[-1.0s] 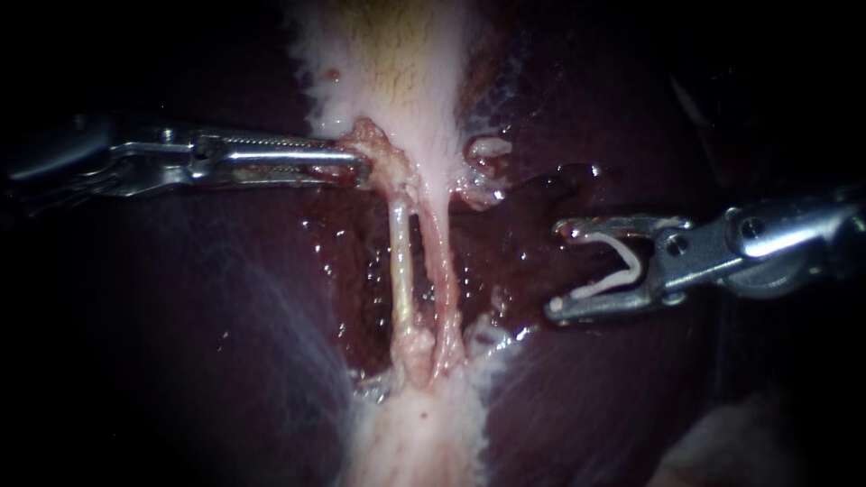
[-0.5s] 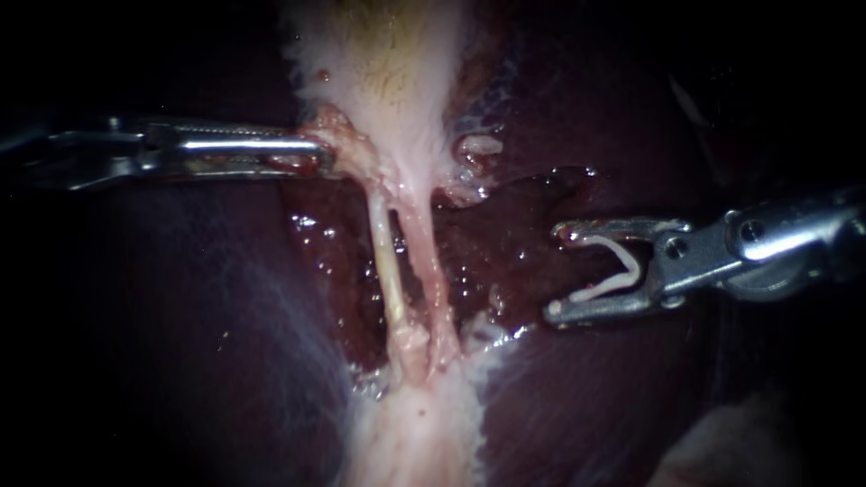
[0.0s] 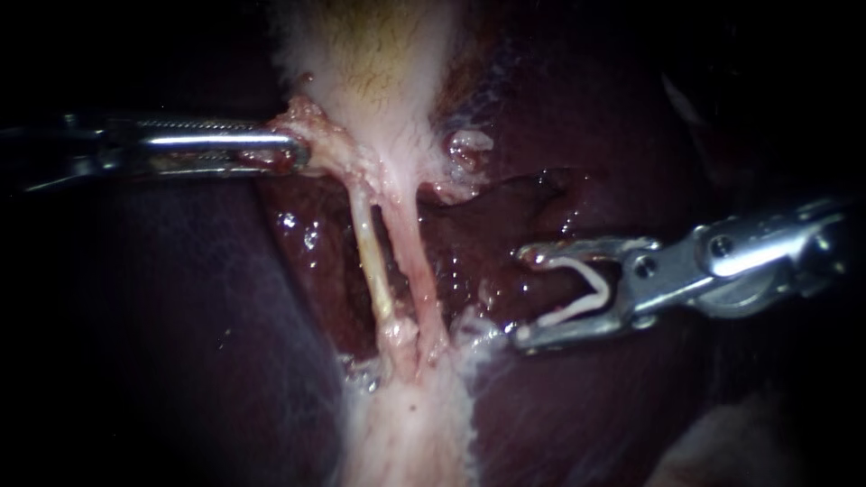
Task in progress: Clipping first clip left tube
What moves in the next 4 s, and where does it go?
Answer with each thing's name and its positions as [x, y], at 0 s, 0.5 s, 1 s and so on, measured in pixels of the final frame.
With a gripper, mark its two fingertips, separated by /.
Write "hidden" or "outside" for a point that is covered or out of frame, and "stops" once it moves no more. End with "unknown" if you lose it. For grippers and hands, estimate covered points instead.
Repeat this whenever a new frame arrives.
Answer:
white surgical clip: [572, 291] [479, 319] [439, 324] [414, 322] [396, 348] [385, 391] [378, 400] [375, 386] [372, 375]
pale yellow tube: [374, 262] [374, 262] [373, 263] [372, 265] [369, 277] [365, 298] [365, 303] [368, 299] [371, 296]
right gripper: [521, 254]/[514, 340] [432, 281]/[425, 365] [396, 289]/[390, 368] [373, 291]/[369, 365] [353, 319]/[353, 393] [334, 363]/[343, 442] [326, 377]/[335, 444] [325, 373]/[329, 414] [325, 369]/[325, 391]

